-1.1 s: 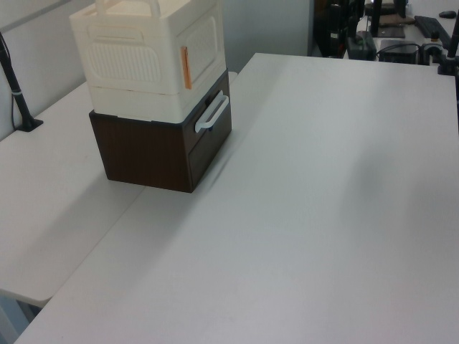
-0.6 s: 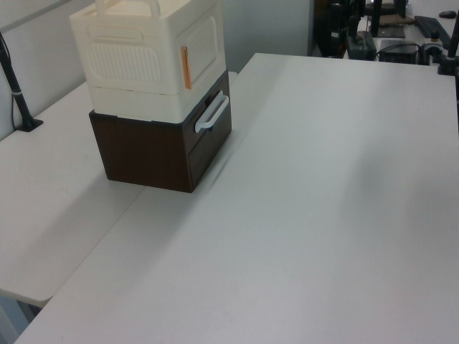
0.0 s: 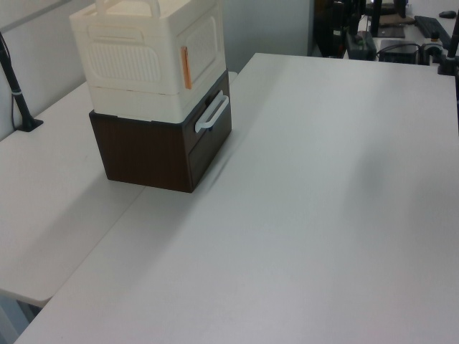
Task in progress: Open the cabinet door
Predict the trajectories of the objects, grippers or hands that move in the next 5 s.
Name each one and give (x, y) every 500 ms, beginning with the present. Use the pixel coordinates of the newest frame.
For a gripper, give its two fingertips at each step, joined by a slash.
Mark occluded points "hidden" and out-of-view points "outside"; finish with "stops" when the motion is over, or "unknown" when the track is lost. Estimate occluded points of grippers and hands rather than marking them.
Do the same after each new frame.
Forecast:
gripper: (353, 34)/(339, 44) (329, 36)/(317, 46) (276, 34)/(265, 43) (231, 44)/(218, 54) (215, 46)/(201, 55) (207, 52)/(193, 61) (197, 56)/(185, 63) (190, 57)/(185, 60) (190, 58)/(185, 62) (188, 61)/(184, 64) (187, 62)/(185, 64)

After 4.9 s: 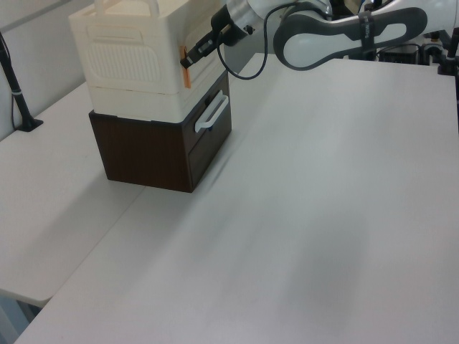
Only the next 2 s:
cream cabinet door with orange handle: (199, 47) (202, 48) (214, 49) (253, 36) (263, 25)
gripper: (187, 62)/(185, 65) (190, 63)/(187, 65) (215, 62)/(212, 64) (305, 41)/(300, 45) (329, 41)/(318, 53)

